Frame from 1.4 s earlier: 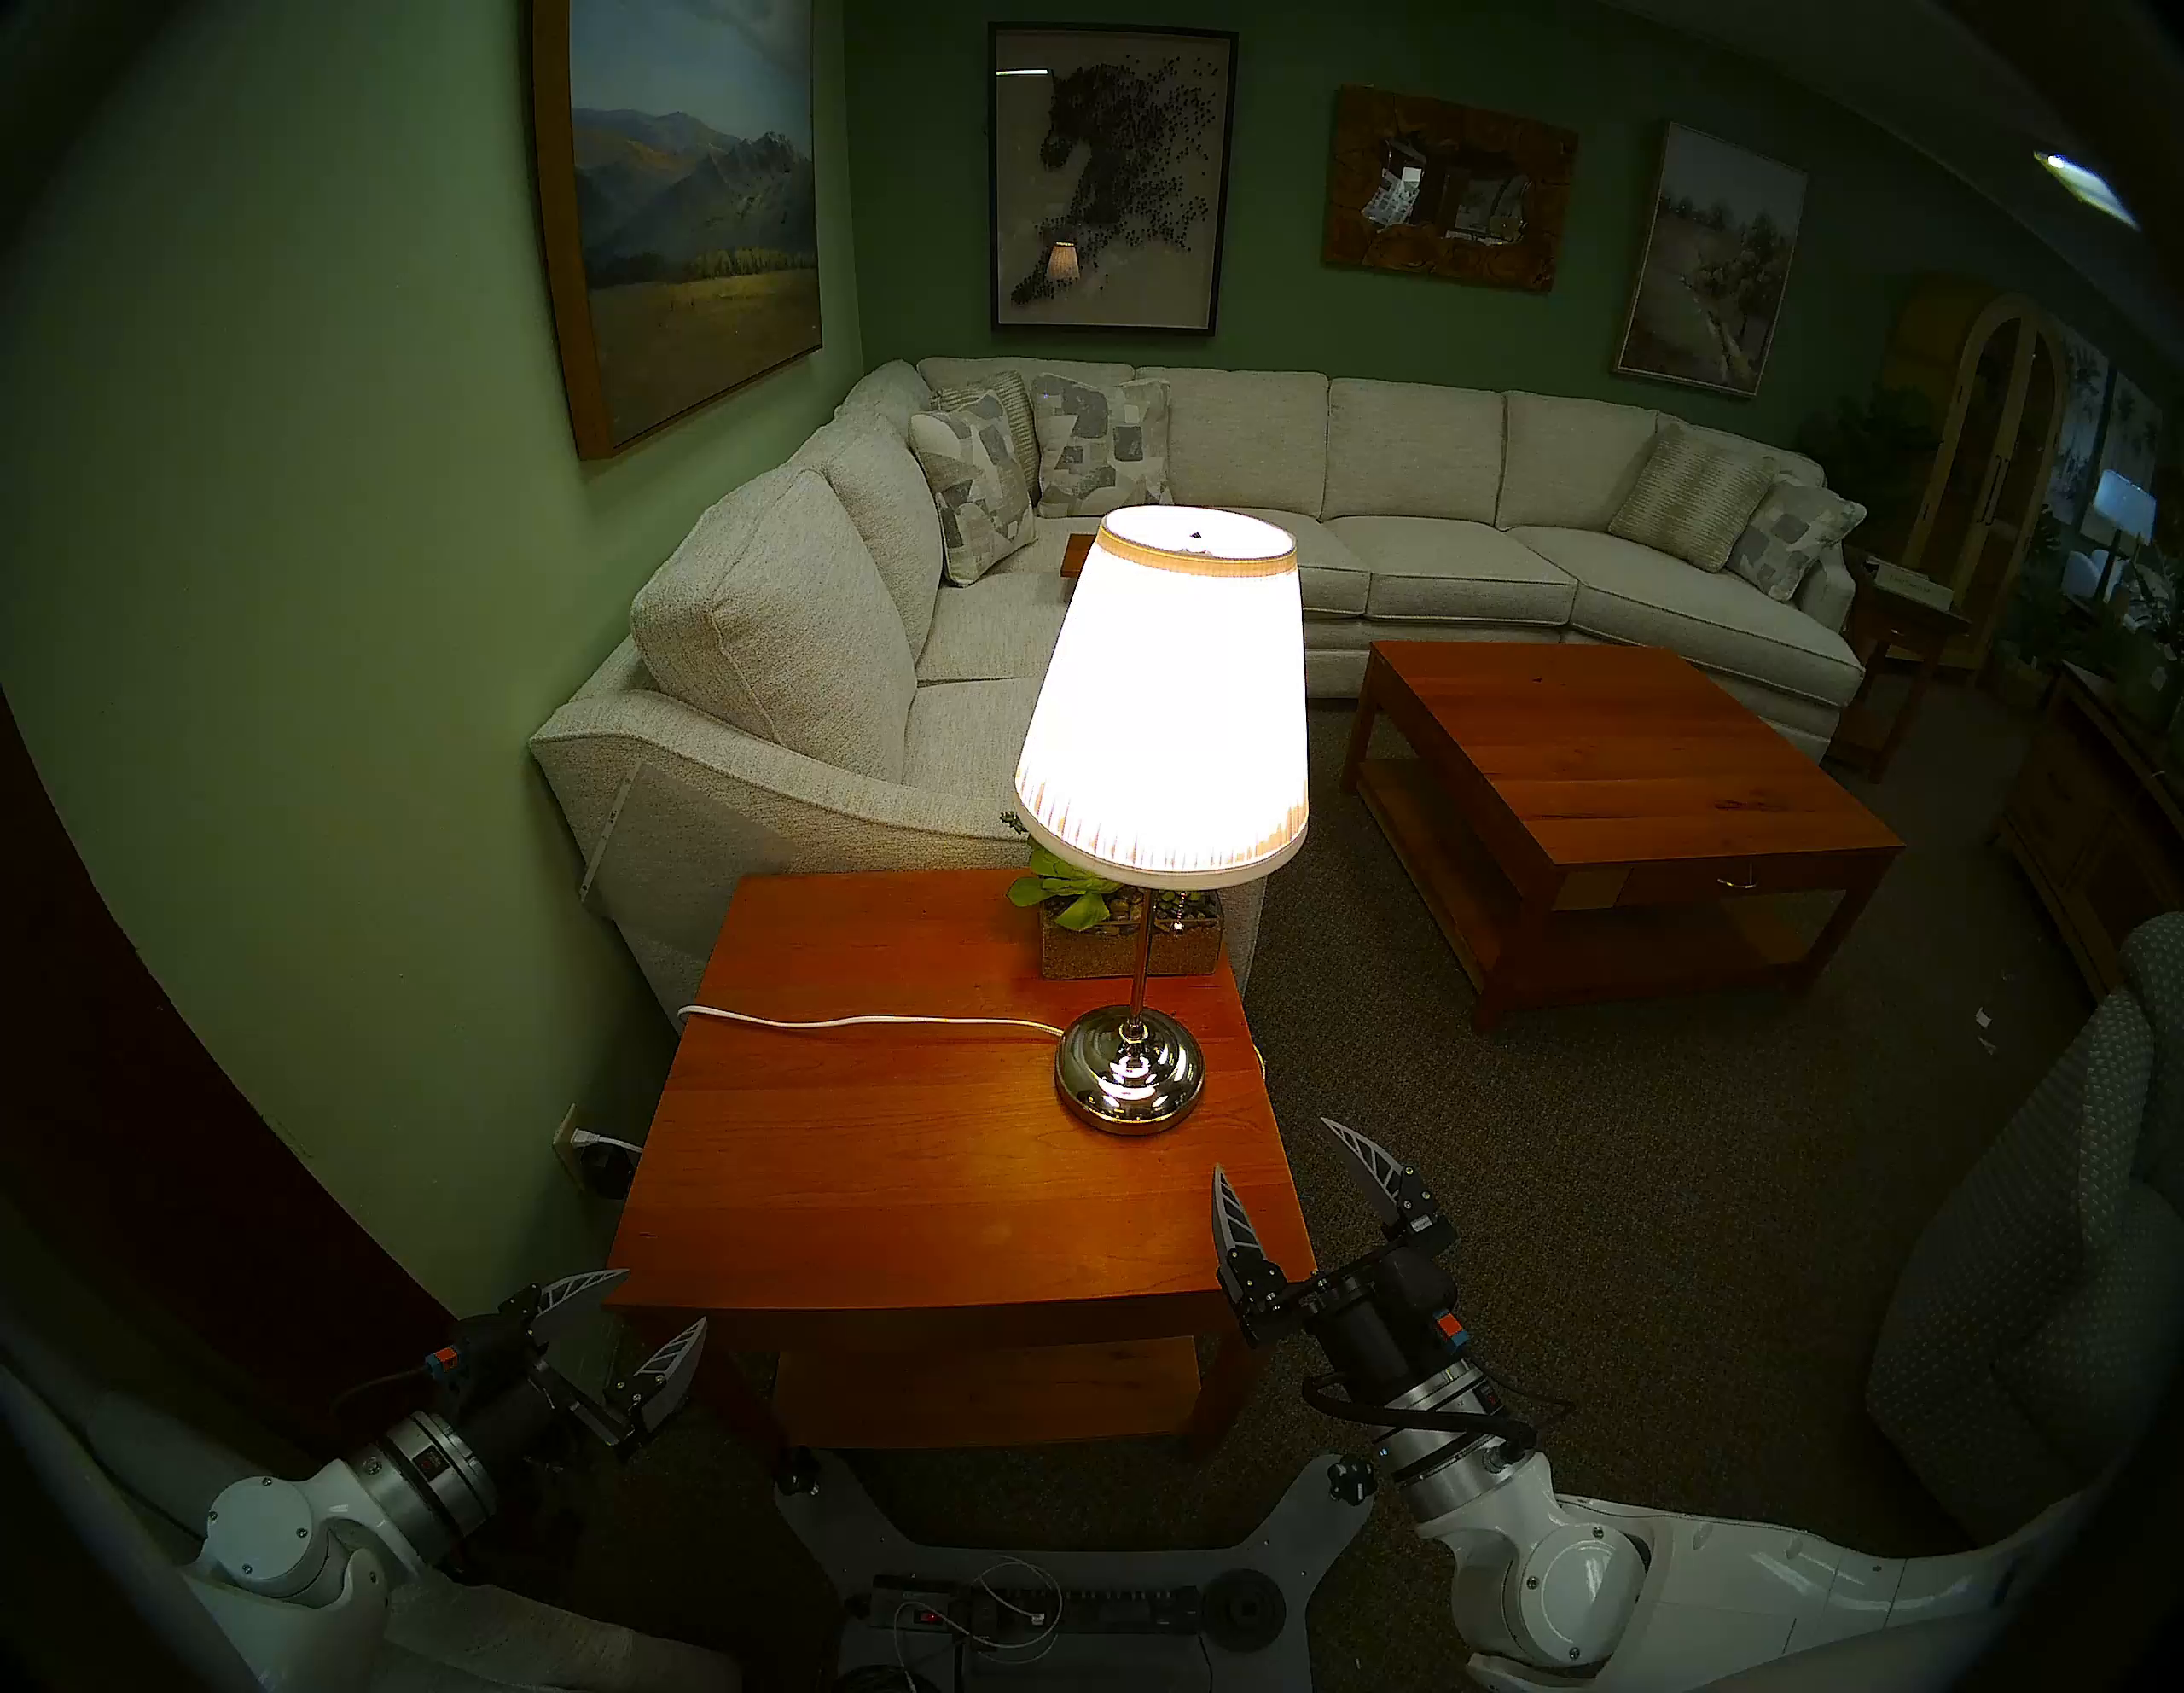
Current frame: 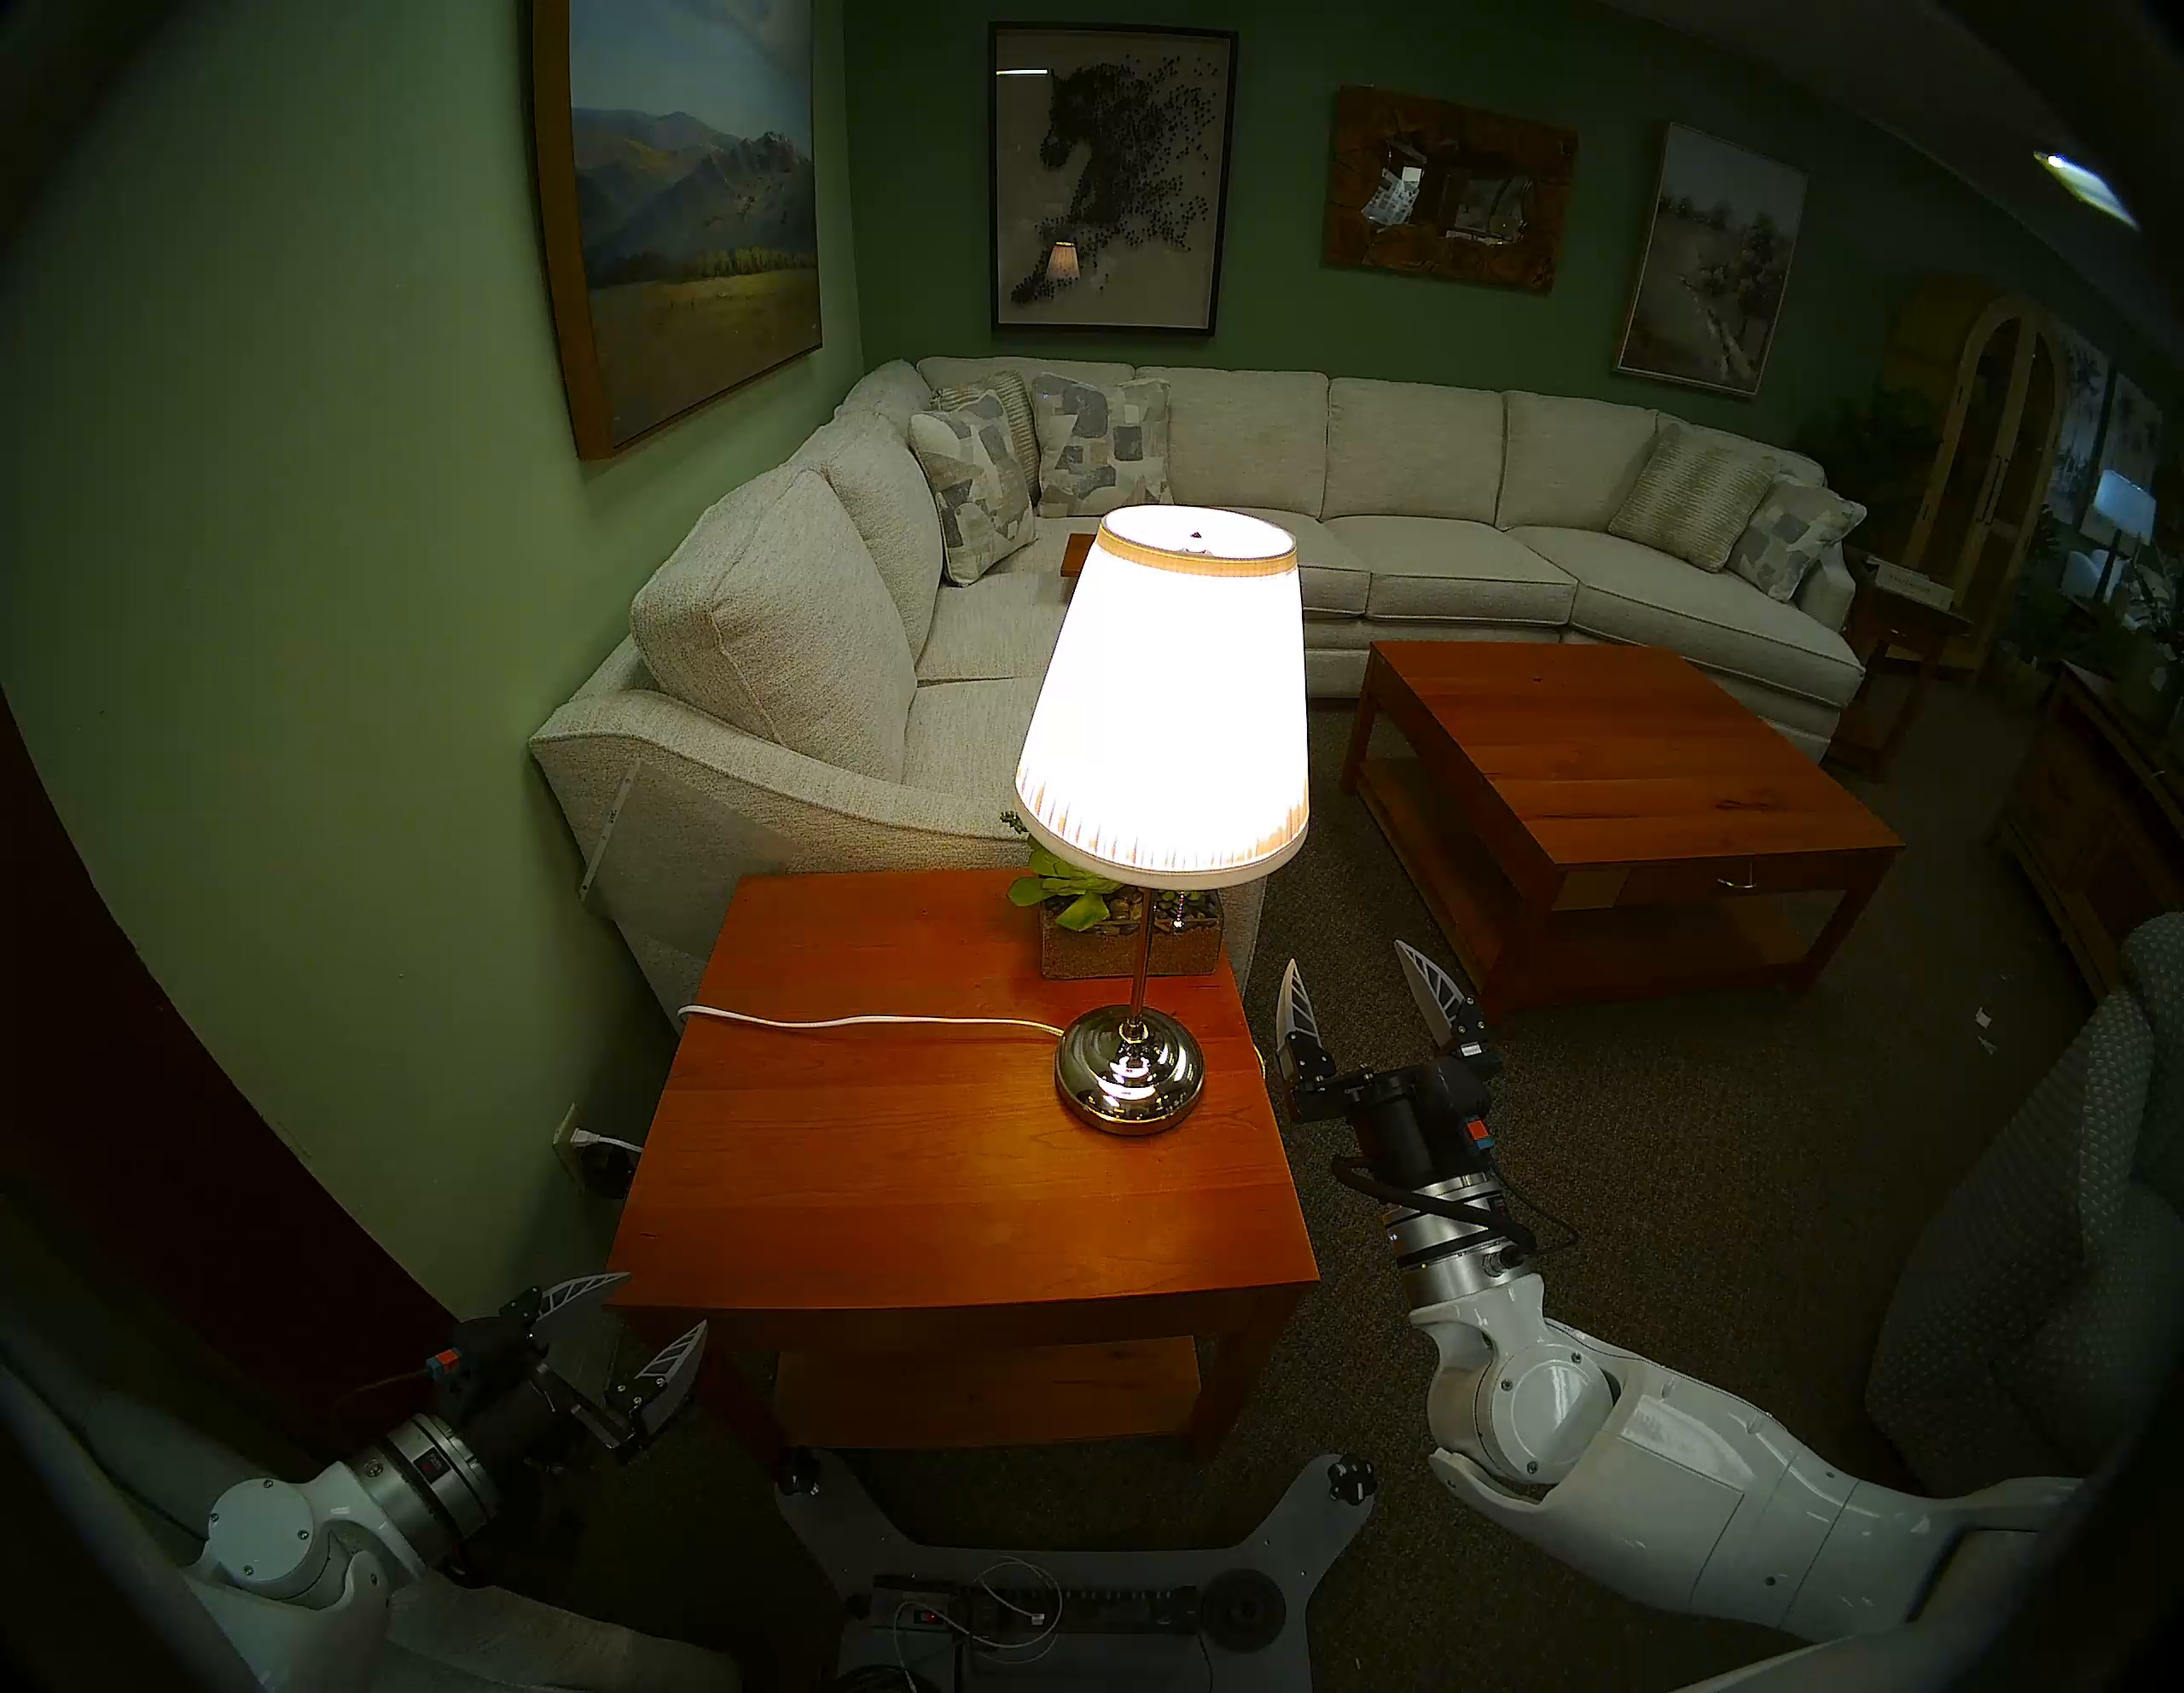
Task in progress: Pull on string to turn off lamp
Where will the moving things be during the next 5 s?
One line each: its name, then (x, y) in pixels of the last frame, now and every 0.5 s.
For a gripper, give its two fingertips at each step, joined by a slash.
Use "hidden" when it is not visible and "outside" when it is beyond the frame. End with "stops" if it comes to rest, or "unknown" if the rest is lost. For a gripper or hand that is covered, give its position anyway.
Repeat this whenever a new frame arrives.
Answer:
robot's right gripper: (1414, 1000)/(1312, 1021) (1360, 946)/(1265, 967) (1313, 922)/(1225, 945) (1280, 904)/(1195, 925) (1275, 903)/(1192, 924) (1265, 888)/(1185, 907) (1223, 881)/(1211, 884) (1196, 952)/(1194, 952) (1194, 968)/(1192, 969) (1196, 982)/(1194, 982) (1217, 930)/(1215, 931)

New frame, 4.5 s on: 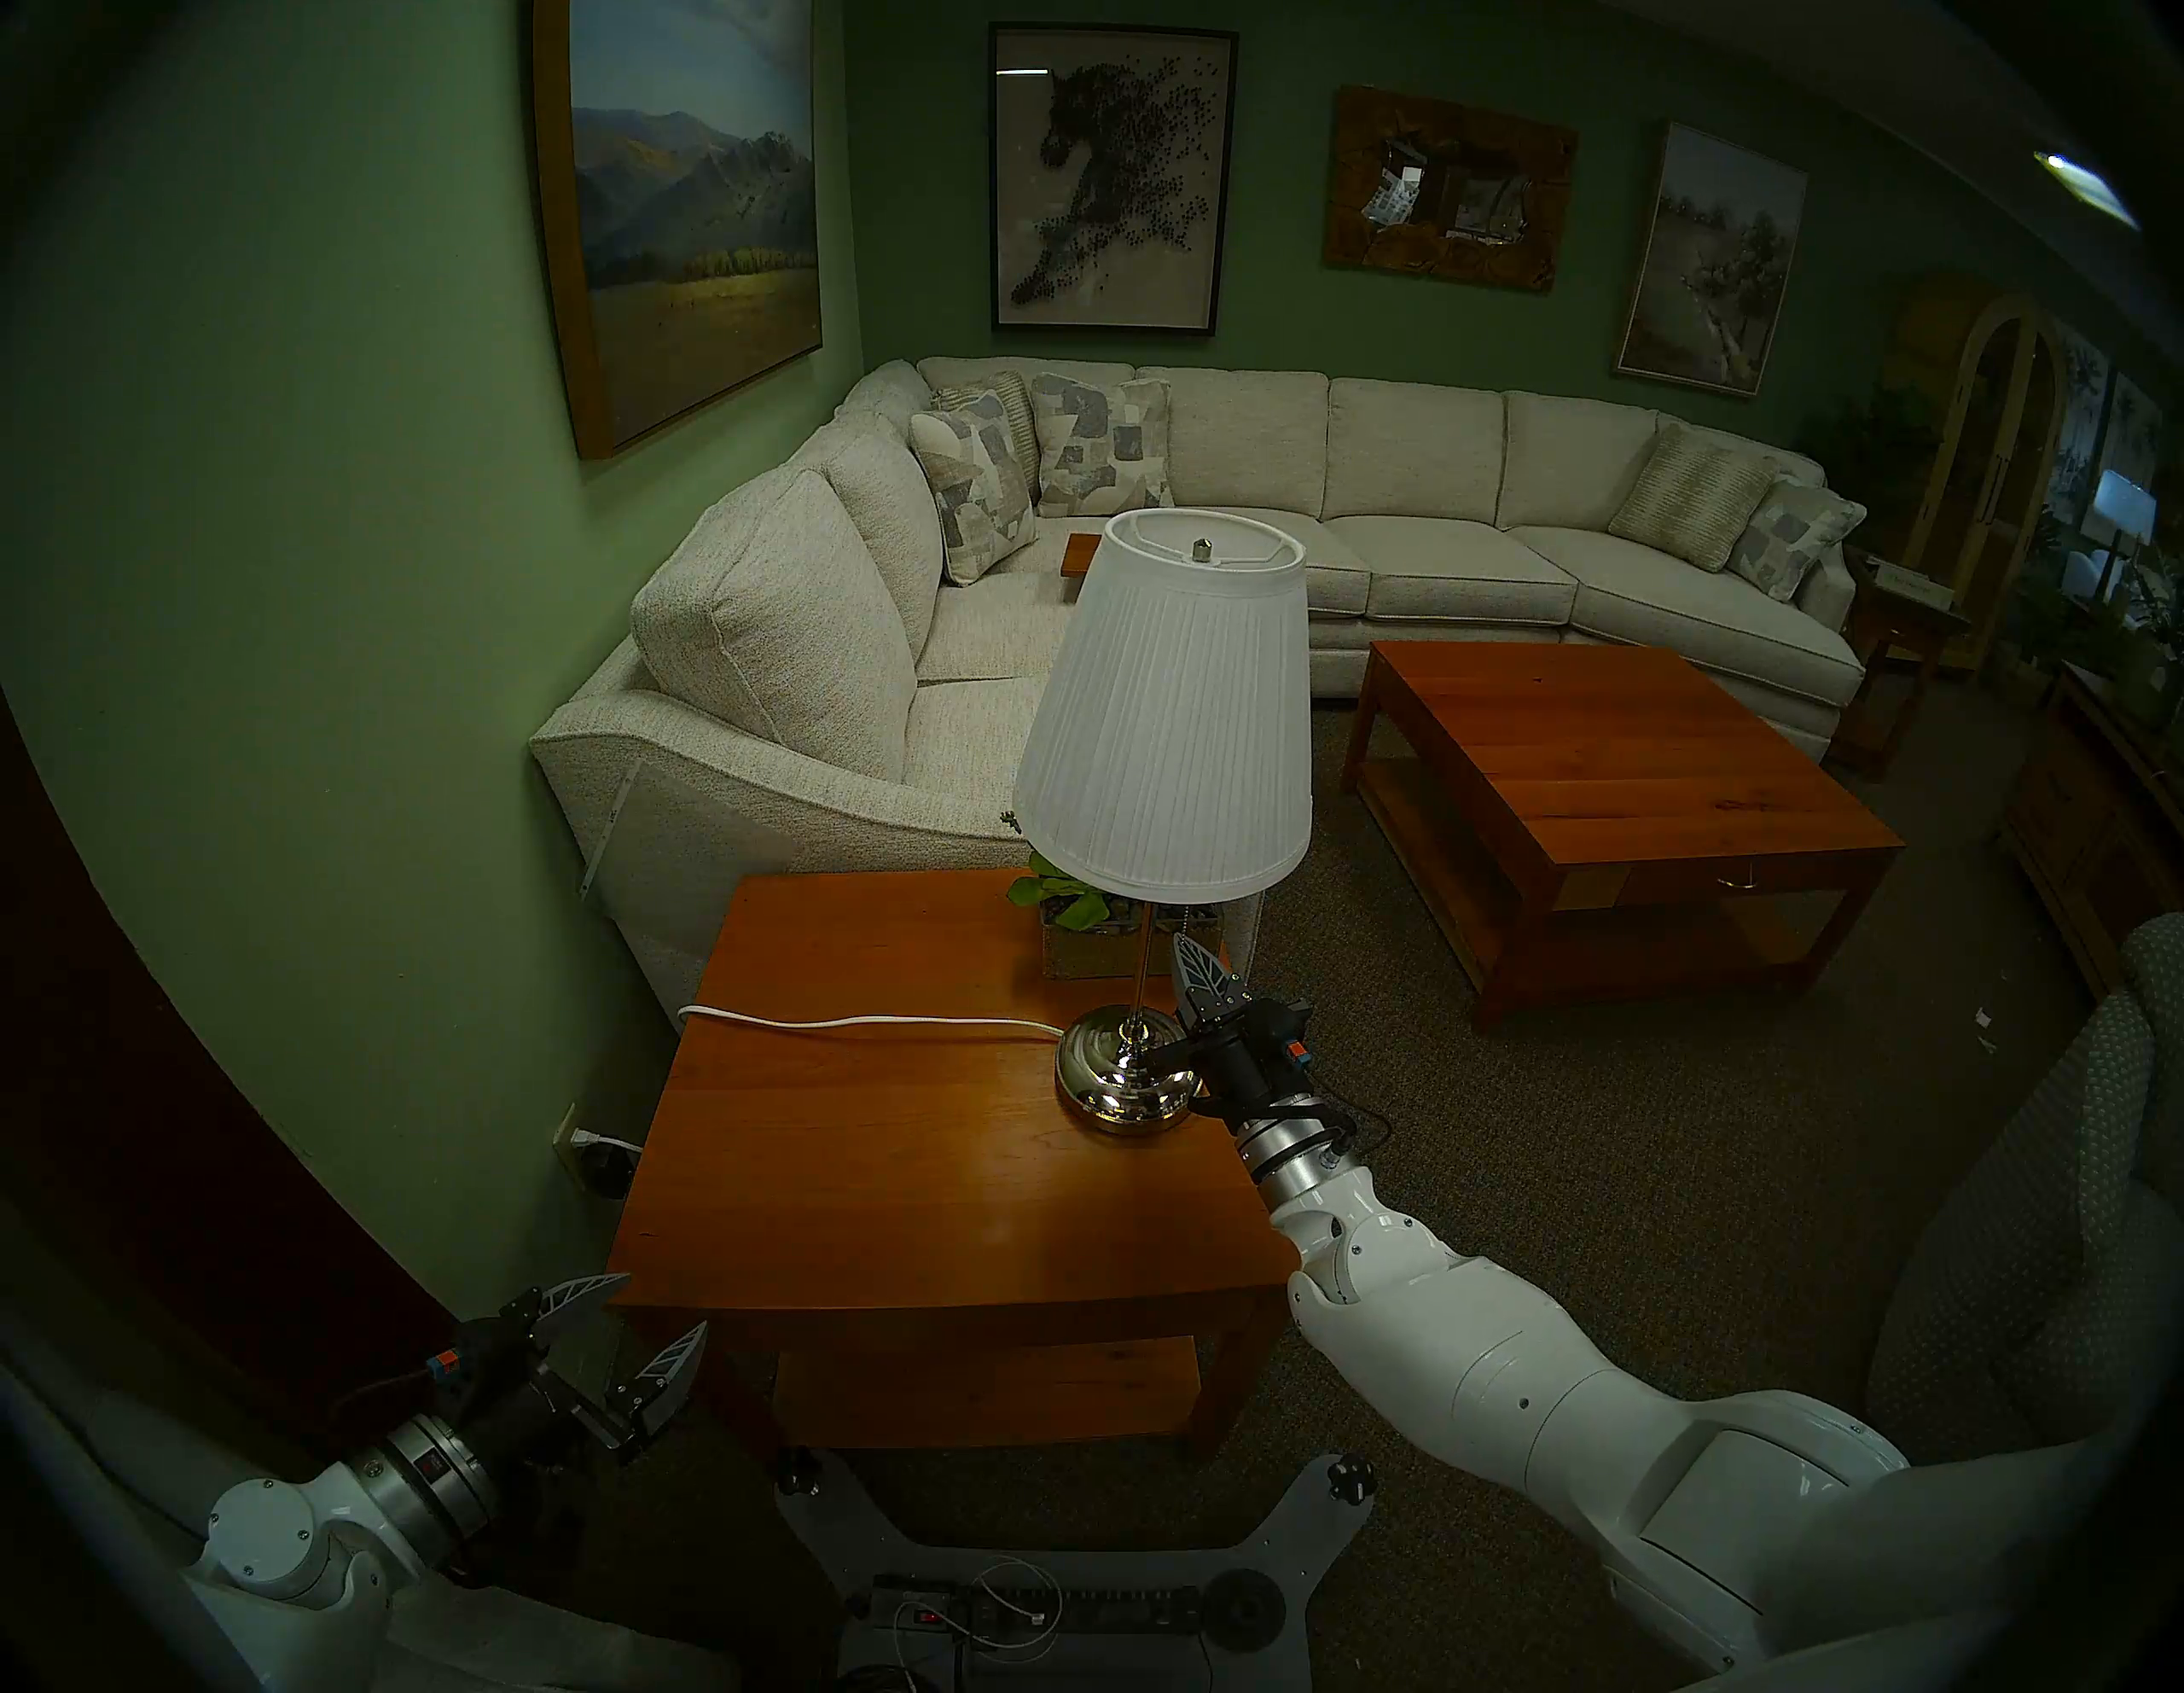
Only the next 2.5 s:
robot's right gripper: (1196, 982)/(1194, 982) (1217, 930)/(1215, 931) (1251, 934)/(1220, 944) (1304, 991)/(1224, 1020) (1366, 1077)/(1278, 1109) (1357, 1128)/(1272, 1163)

